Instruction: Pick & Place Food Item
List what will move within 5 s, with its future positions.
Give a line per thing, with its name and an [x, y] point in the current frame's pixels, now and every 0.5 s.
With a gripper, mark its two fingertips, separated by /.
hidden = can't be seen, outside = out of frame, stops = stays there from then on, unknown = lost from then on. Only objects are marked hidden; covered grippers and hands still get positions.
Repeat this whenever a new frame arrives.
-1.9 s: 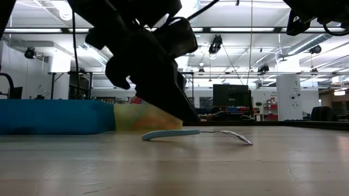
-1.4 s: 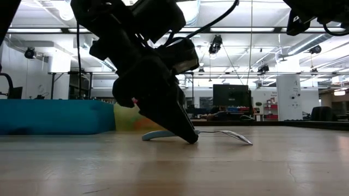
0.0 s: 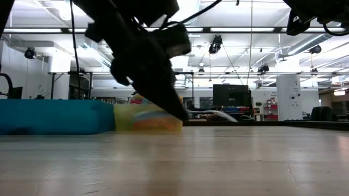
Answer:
metal fork with light blue handle: [185, 115] [126, 75] [68, 69] [50, 86] hidden hidden hidden hidden hidden hidden hidden
robot's left gripper: [186, 117]/[186, 117] [137, 72]/[138, 72] [76, 67]/[77, 67] [56, 104]/[56, 105] [57, 113]/[58, 114] [59, 106]/[62, 108] [65, 104]/[69, 105] [100, 68]/[102, 63] [121, 24]/[115, 13] [94, 30]/[94, 30] [82, 42]/[82, 42]

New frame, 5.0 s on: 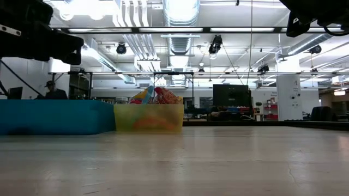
robot's left gripper: [82, 42]/[82, 42] [68, 32]/[68, 32] [69, 33]/[69, 33] [68, 33]/[68, 33] [68, 33]/[68, 33] [68, 34]/[68, 34] [68, 36]/[68, 36] stops
robot's right gripper: outside outside outside outside outside [300, 14]/[299, 14] [316, 18]/[316, 18] outside [329, 6]/[328, 7] stops

